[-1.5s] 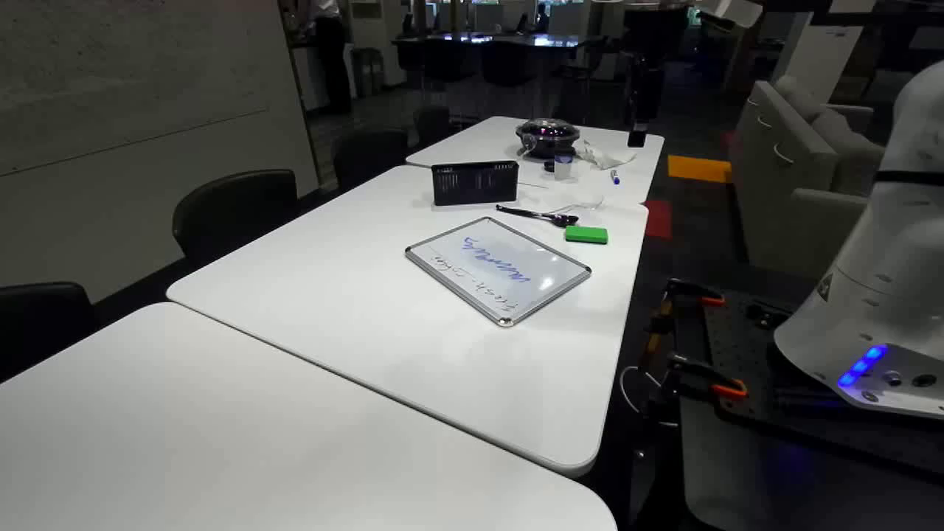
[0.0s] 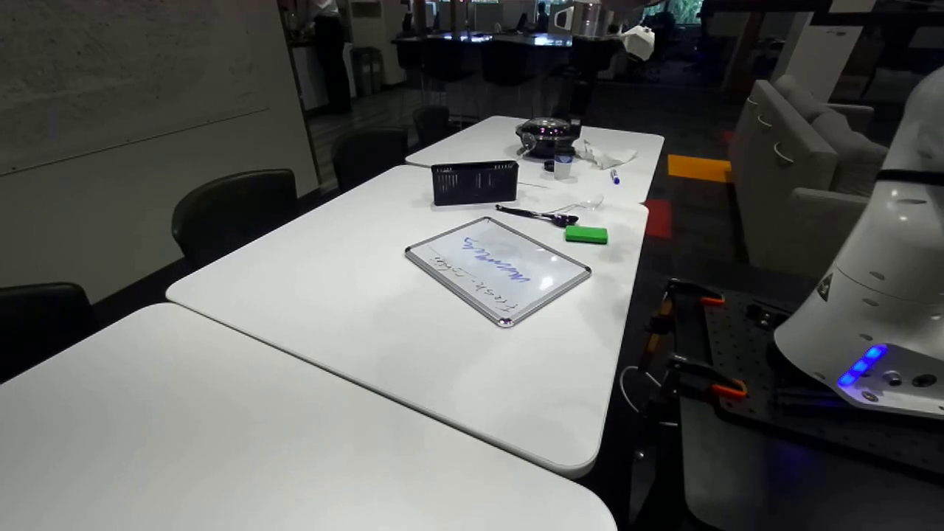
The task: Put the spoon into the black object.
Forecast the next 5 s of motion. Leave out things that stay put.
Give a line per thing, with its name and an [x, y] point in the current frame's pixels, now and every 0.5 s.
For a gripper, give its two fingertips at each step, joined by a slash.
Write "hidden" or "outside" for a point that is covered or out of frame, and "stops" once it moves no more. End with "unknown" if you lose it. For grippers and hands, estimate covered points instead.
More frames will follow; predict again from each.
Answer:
black serving spoon: [540, 215] [540, 215] [540, 215] [540, 215] [540, 215] [540, 213] [540, 209] [540, 205] [541, 175] [544, 133] [546, 111]
gripper: [580, 120]/[574, 135] [591, 141]/[580, 155] [594, 144]/[582, 159] [572, 173]/[563, 190] [555, 197]/[546, 213] [547, 201]/[539, 215] [542, 213]/[539, 218] [539, 213]/[537, 216] [542, 179]/[540, 182] [546, 119]/[545, 123] [550, 93]/[551, 98]

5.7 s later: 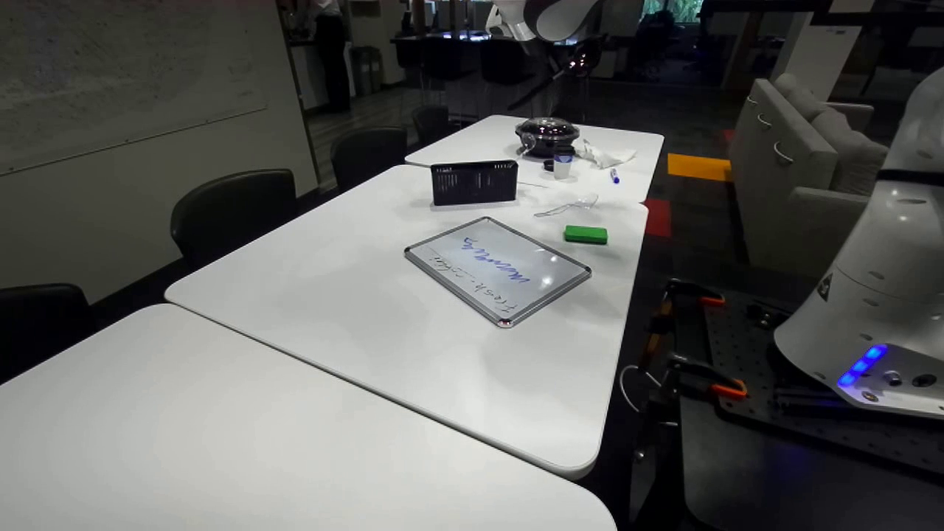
black serving spoon: [549, 81] [542, 82] [534, 85] [516, 101] [497, 118] [482, 134] [481, 146] [482, 155] stops
gripper: [555, 74]/[558, 78] [549, 70]/[553, 73] [539, 70]/[543, 73] [502, 87]/[507, 89] [488, 102]/[493, 103] [483, 118]/[487, 119] [481, 130]/[485, 130] [481, 139]/[486, 139] [466, 135]/[488, 138] [463, 99]/[492, 108] [472, 50]/[500, 67]

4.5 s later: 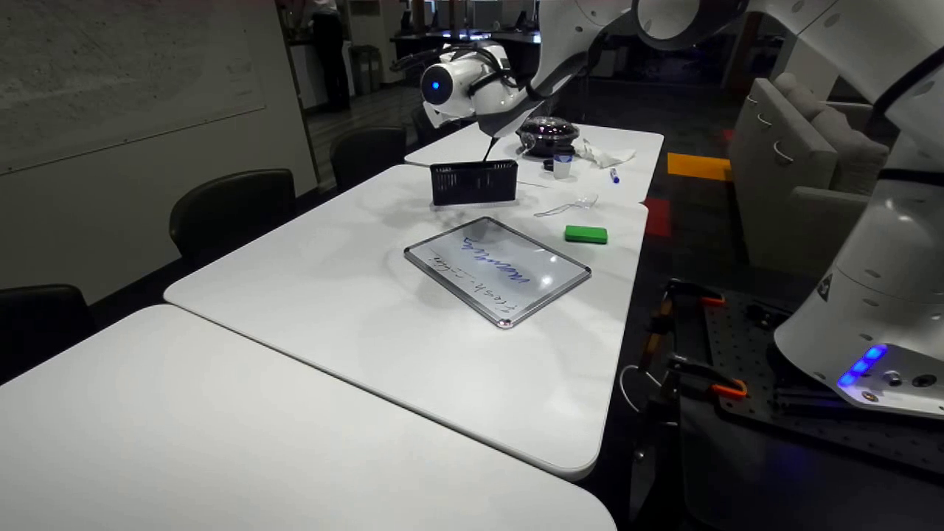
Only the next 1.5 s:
gripper: [462, 102]/[491, 111] [471, 53]/[499, 70] [490, 12]/[513, 39] [496, 9]/[516, 39]

